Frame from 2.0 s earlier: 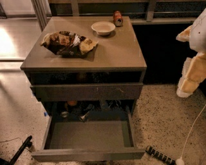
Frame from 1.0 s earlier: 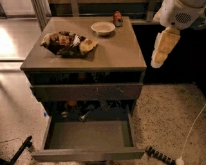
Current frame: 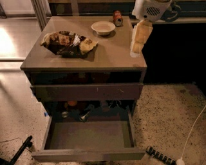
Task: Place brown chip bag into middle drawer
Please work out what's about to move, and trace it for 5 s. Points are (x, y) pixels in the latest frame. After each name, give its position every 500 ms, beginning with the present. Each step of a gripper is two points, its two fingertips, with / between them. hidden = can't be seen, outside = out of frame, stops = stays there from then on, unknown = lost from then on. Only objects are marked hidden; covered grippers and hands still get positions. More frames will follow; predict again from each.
robot gripper: (134, 55)/(133, 14) (120, 48)/(120, 9) (106, 41)/(107, 6) (100, 40)/(101, 7) (94, 40)/(96, 8) (89, 40)/(92, 10) (87, 44)/(89, 15) (85, 44)/(87, 15) (78, 45)/(81, 17) (77, 48)/(80, 21) (76, 52)/(79, 25)

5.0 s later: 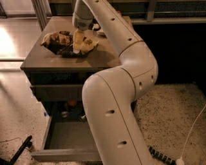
brown chip bag: (68, 44) (68, 44) (68, 44) (68, 43) (68, 43) (68, 42) (68, 42) (69, 41) (71, 40) (74, 41) (78, 49)
robot gripper: (76, 52)/(79, 25) (76, 58)/(79, 32) (75, 58)/(79, 33) (75, 55)/(78, 39) (74, 53)/(77, 43) (74, 53)/(77, 44) (74, 52)/(76, 46) (76, 49)/(78, 44) (78, 47)/(80, 43) (82, 49)/(84, 44) (85, 58)/(87, 53)

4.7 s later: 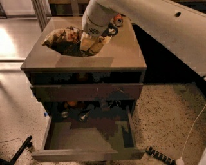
brown chip bag: (76, 42) (79, 52) (78, 54) (82, 52) (88, 58) (93, 65) (94, 72) (96, 82) (97, 90) (97, 97) (96, 97)
robot gripper: (83, 51)/(85, 46) (86, 61)/(88, 56) (86, 63)/(88, 58) (89, 61)/(91, 56) (96, 68)/(98, 63) (101, 75)/(103, 71) (102, 82)/(104, 78) (104, 91)/(106, 87) (104, 99)/(106, 95) (104, 105)/(106, 101) (103, 105)/(104, 101)

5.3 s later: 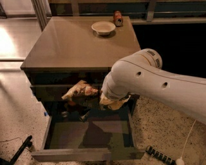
brown chip bag: (95, 97) (94, 97) (94, 97) (95, 104) (97, 109) (97, 112) (97, 117) (96, 121) (96, 121) (95, 125) (95, 129)
robot gripper: (102, 104)/(104, 101) (101, 104)/(103, 101) (101, 105)/(103, 101) (101, 112)/(103, 108) (103, 117)/(105, 113) (103, 119)/(105, 115) (101, 123)/(103, 120) (100, 126)/(102, 123) (100, 126)/(102, 123) (100, 129)/(102, 126) (99, 132)/(101, 129)

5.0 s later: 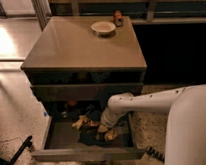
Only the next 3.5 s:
robot gripper: (99, 132)/(101, 129) (99, 132)/(101, 129) (98, 132)/(100, 129) (99, 132)/(101, 129) (99, 132)/(101, 129) (99, 132)/(101, 128) (98, 137)/(101, 124) (98, 141)/(100, 120)

